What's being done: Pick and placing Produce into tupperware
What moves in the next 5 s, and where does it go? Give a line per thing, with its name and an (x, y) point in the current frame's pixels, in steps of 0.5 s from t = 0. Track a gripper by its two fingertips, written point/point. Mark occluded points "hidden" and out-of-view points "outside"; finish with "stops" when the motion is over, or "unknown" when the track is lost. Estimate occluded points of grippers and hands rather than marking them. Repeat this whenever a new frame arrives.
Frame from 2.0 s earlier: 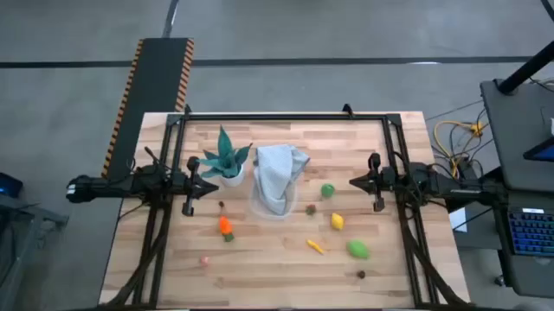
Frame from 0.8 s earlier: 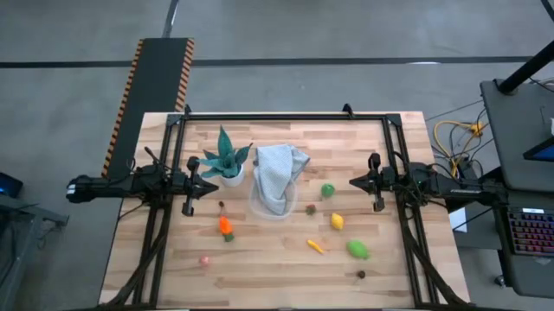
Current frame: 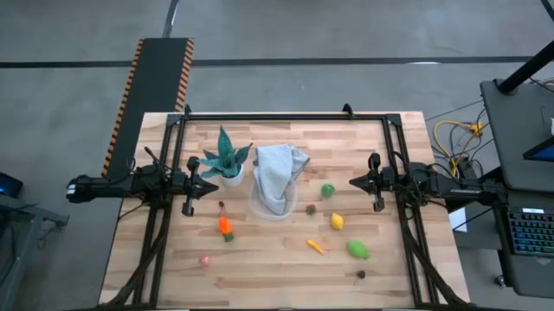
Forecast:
robot's left gripper: (217, 188)/(217, 188) (217, 188)/(217, 188) (217, 188)/(217, 188) (217, 187)/(217, 187) (216, 183)/(216, 183) (216, 172)/(216, 173) stops
robot's right gripper: (349, 182)/(349, 182) (349, 182)/(349, 182) (349, 182)/(349, 182) (349, 182)/(349, 182) (349, 181)/(349, 181) (348, 171)/(349, 165) (325, 154)/(329, 141) (303, 157)/(303, 145) (297, 169)/(294, 158) (294, 171)/(291, 160) (291, 170)/(288, 159)

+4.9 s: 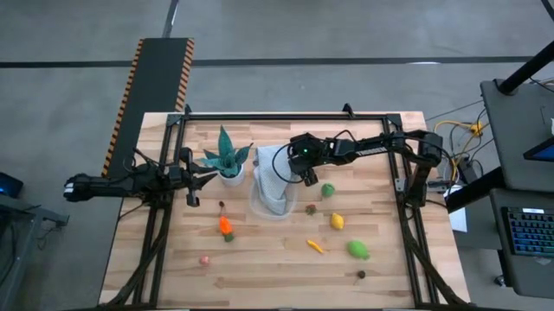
light blue cloth: (278, 174) (277, 174) (277, 173) (276, 171) (281, 157) (306, 120) (325, 123) (344, 125) (343, 131) (343, 134) (343, 135)
robot's right gripper: (291, 169)/(288, 159) (289, 168)/(286, 159) (286, 162)/(286, 162) (284, 155)/(284, 155) (284, 133)/(284, 133) (317, 91)/(317, 91) (341, 90)/(341, 90) (357, 105)/(357, 105) (360, 131)/(360, 131) (355, 142)/(355, 142) (345, 145)/(349, 141)

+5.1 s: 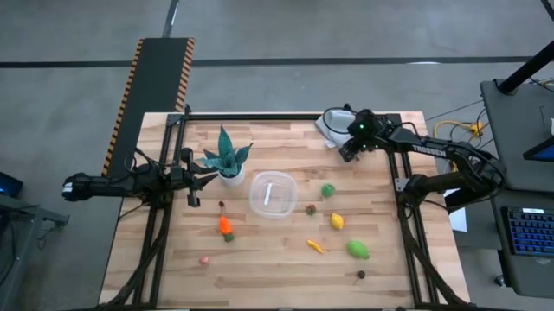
robot's right gripper: (343, 145)/(349, 141) (332, 134)/(338, 123) (345, 149)/(346, 133) (346, 168)/(344, 152) (340, 177)/(339, 162) (334, 185)/(334, 165) (331, 190)/(332, 173) (329, 194)/(331, 177) (326, 197)/(328, 181) stops

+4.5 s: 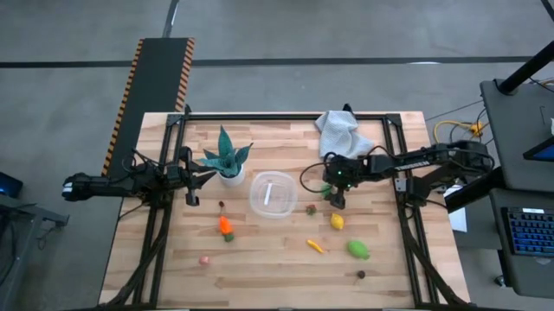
round green toy fruit: (327, 190) (328, 190) (328, 189) (327, 188) (323, 186) (316, 185) (304, 187) (291, 190) stops
robot's right gripper: (323, 198)/(325, 183) (322, 198)/(325, 184) (322, 198)/(325, 184) (323, 196)/(325, 187) (323, 195)/(324, 186) (310, 188)/(311, 179) (289, 189)/(288, 179) (281, 193)/(281, 183) (282, 194)/(281, 183) (282, 194)/(280, 182) (278, 192)/(277, 180)

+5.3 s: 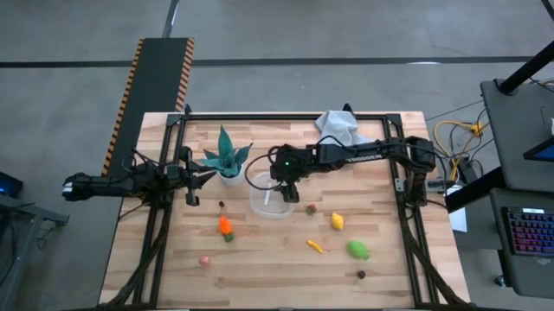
toy strawberry: (311, 210) (311, 210) (311, 210) (311, 210) (311, 210) (311, 210) (311, 210) (311, 210) (311, 210) (309, 209) (299, 205)
robot's right gripper: (274, 189)/(273, 177) (294, 182)/(293, 168) (318, 193)/(315, 179) (319, 203)/(316, 189) (315, 215)/(312, 202) (310, 219)/(307, 207) (307, 215)/(304, 203) (308, 213)/(306, 205) (308, 210)/(308, 208) (308, 209)/(308, 209) (298, 204)/(298, 204)

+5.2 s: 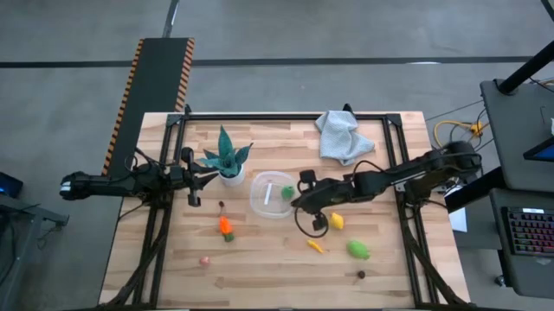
toy strawberry: (295, 204) (291, 204) (286, 203) (283, 204) stops
robot's right gripper: (291, 203)/(291, 203) (281, 204)/(281, 204) (279, 201)/(279, 201) (279, 202)/(279, 202) (279, 204)/(279, 202) (281, 201)/(280, 198) (307, 207)/(304, 195) (311, 202)/(309, 186) (327, 198)/(333, 188) (335, 215)/(346, 208) (328, 223)/(339, 215)

